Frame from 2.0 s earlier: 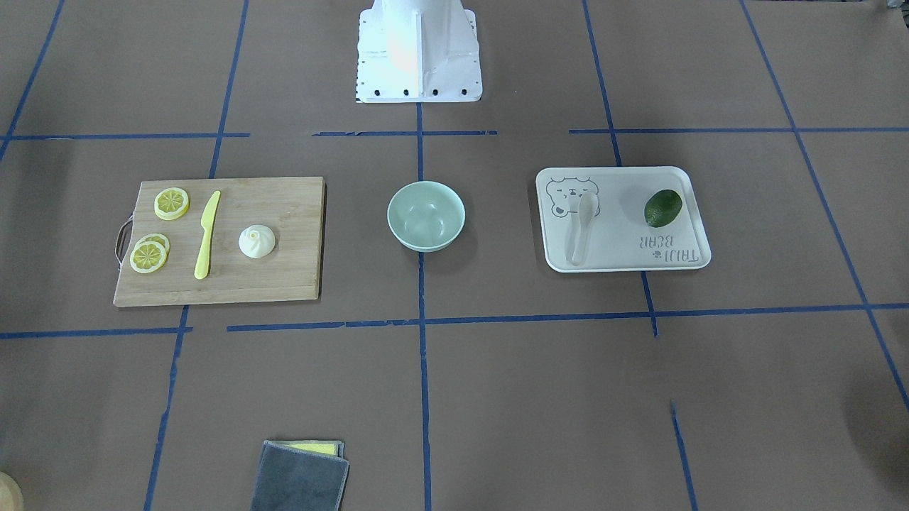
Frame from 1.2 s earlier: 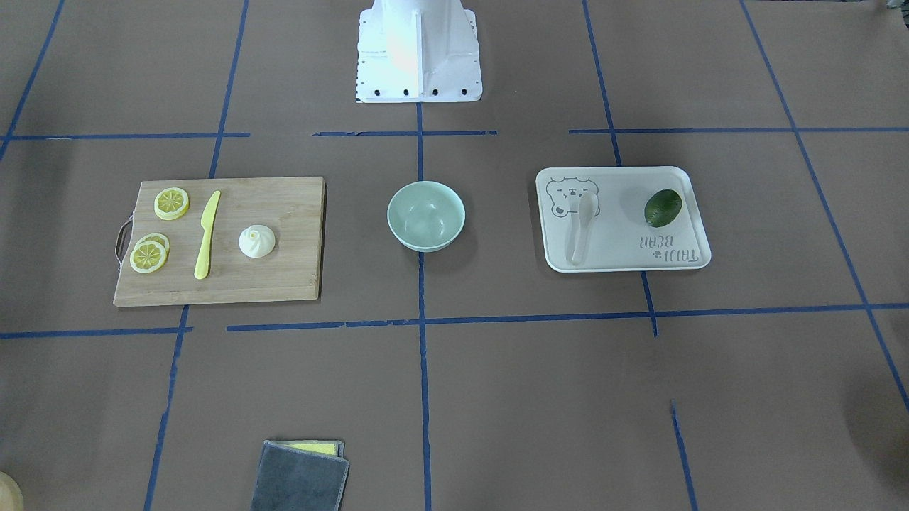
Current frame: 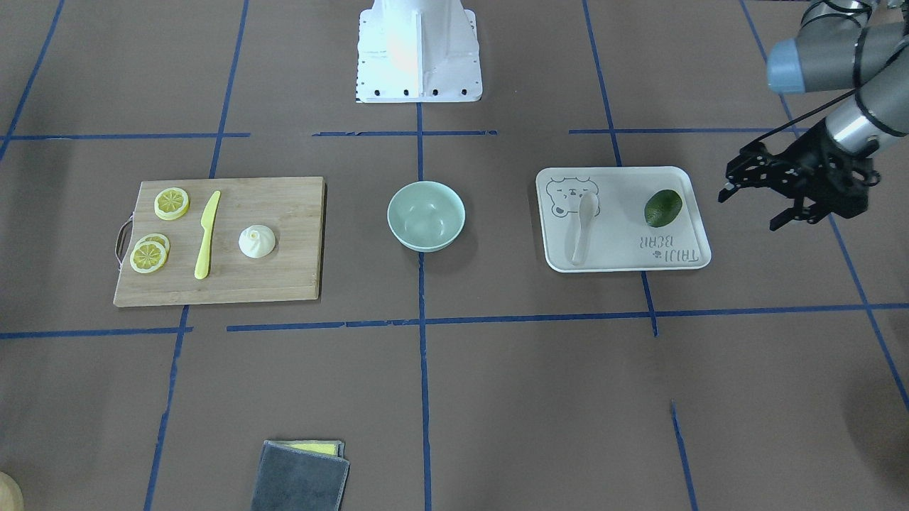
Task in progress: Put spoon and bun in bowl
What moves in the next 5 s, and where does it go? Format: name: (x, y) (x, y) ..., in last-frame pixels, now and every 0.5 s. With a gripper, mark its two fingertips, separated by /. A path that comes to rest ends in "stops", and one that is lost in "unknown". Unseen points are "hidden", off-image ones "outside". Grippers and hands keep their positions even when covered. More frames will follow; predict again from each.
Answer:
white spoon: (582, 227) (582, 227) (582, 227) (582, 227) (582, 227) (582, 227) (545, 220) (500, 214) (471, 222) (442, 230) (428, 234)
robot's left gripper: (733, 233)/(685, 209) (641, 233)/(599, 215) (601, 234)/(562, 219) (602, 243)/(565, 230) (597, 243)/(567, 232) (583, 239)/(576, 236) (554, 229)/(546, 226) (471, 226)/(463, 224) (437, 226)/(429, 223) (437, 231)/(422, 226) (479, 248)/(459, 241)
robot's right gripper: outside outside outside outside outside outside outside outside outside outside (1, 198)/outside

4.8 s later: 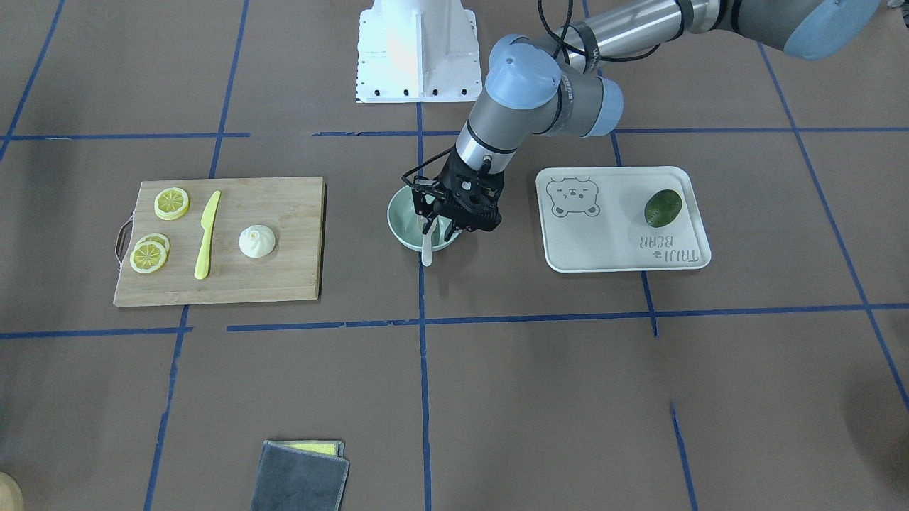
white steamed bun: (257, 241) (257, 241) (257, 241) (257, 241) (256, 241) (255, 241) (254, 241) (284, 229) (346, 217) (393, 211) (417, 208)
robot's left gripper: (446, 240)/(427, 234) (526, 248)/(505, 239) (591, 248)/(562, 234) (597, 247)/(566, 231) (598, 246)/(565, 231) (598, 246)/(565, 230) (599, 245)/(565, 229) (602, 240)/(568, 223) (614, 230)/(580, 213) (616, 229)/(581, 212) (624, 232)/(588, 214)
robot's right gripper: outside (69, 206)/(17, 220) (223, 226)/(175, 231) (274, 241)/(225, 242) (280, 243)/(230, 243) (275, 242)/(230, 242) (268, 243)/(243, 243) (286, 229)/(269, 229) (366, 217)/(348, 215) (427, 209)/(407, 207) (432, 202)/(385, 198)

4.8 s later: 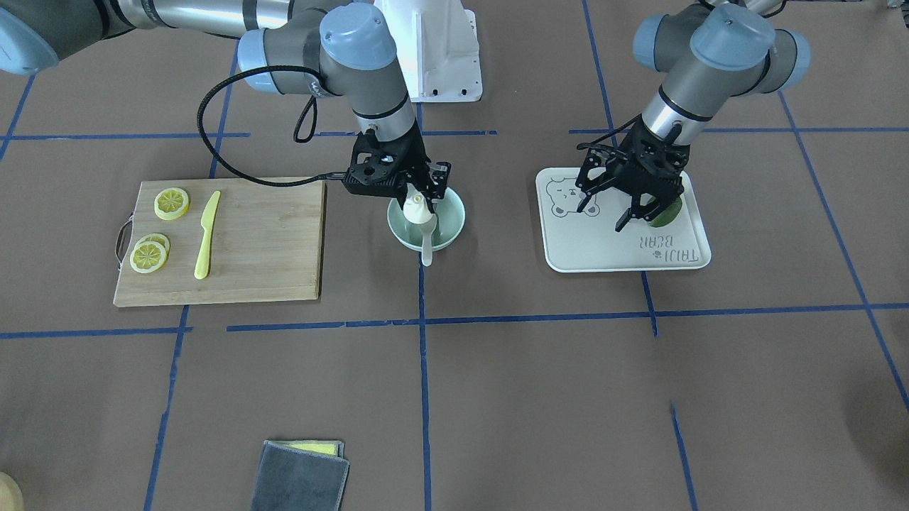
robot's left gripper: (617, 229)/(582, 212) (659, 237)/(621, 219) (824, 255)/(779, 234) outside outside outside outside outside stops
robot's right gripper: (438, 208)/(400, 204) (387, 203)/(338, 200) (207, 220)/(152, 223) outside outside outside outside outside outside stops

